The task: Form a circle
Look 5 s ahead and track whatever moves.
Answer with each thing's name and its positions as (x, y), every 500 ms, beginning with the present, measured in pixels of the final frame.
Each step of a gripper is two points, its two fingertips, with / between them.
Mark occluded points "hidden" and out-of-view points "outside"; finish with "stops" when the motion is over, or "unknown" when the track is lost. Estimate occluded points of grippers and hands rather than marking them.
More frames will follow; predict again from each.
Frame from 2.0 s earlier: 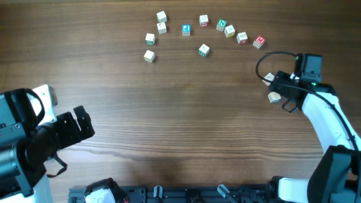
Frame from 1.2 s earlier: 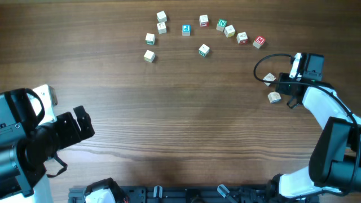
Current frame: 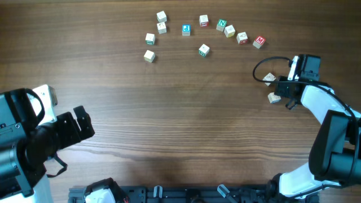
robot's right gripper: (280, 87)/(294, 89) (298, 72)/(306, 76) (296, 81)/(296, 82) (294, 81)/(294, 81) (290, 81)/(291, 81) (301, 76)/(301, 76) (277, 82)/(277, 82) (277, 86)/(277, 86) (279, 83)/(279, 83) (278, 85)/(278, 85) (266, 87)/(288, 91)

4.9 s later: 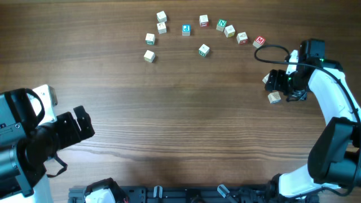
robot's right gripper: (267, 86)/(287, 92) (264, 98)/(281, 100) (271, 98)/(277, 99) (272, 96)/(278, 98) (272, 94)/(278, 96) (271, 93)/(280, 96) (270, 92)/(278, 95) (270, 77)/(286, 82) (255, 75)/(262, 77) (258, 81)/(263, 81) (262, 82)/(265, 82)

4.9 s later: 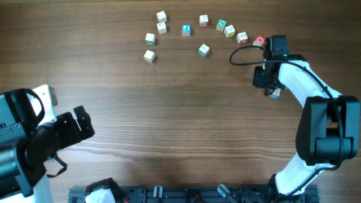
robot's right gripper: (262, 82)/(265, 82) (261, 82)/(264, 82) (262, 73)/(266, 74) (265, 63)/(266, 63) (261, 64)/(261, 65) (268, 70)/(268, 70) (269, 70)/(269, 71) (269, 70)/(269, 70) (265, 69)/(265, 69) (268, 71)/(268, 71) (263, 71)/(263, 71)

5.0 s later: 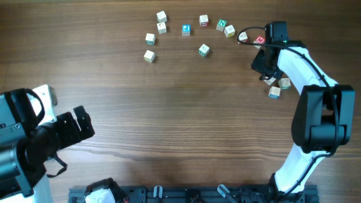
robot's right gripper: (263, 71)/(263, 71) (267, 73)/(267, 74) (268, 68)/(268, 68) (281, 71)/(281, 71) (288, 75)/(288, 75) (263, 85)/(263, 85) (267, 89)/(267, 89) (269, 89)/(269, 89) (268, 88)/(268, 88) (266, 94)/(266, 94) (267, 92)/(268, 92)

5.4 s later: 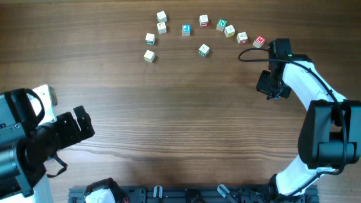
robot's right gripper: (269, 91)/(269, 91) (269, 90)/(270, 90) (269, 88)/(269, 88) (260, 97)/(260, 97) (271, 77)/(272, 77) (265, 75)/(288, 83) (264, 82)/(287, 99) (261, 63)/(287, 73) (269, 68)/(299, 69) (274, 83)/(307, 75) (290, 104)/(328, 97)

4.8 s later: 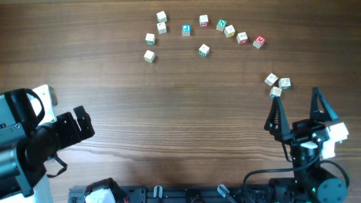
robot's left gripper: (51, 128)/(88, 115) (51, 128)/(88, 115) (51, 128)/(88, 115) (51, 128)/(88, 115) (51, 128)/(88, 115) (51, 128)/(88, 115) (50, 126)/(88, 114) (84, 101)/(118, 102) (94, 104)/(127, 107) stops
robot's right gripper: (289, 94)/(325, 87) (282, 99)/(317, 96) (272, 99)/(303, 100) (269, 102)/(300, 103) stops

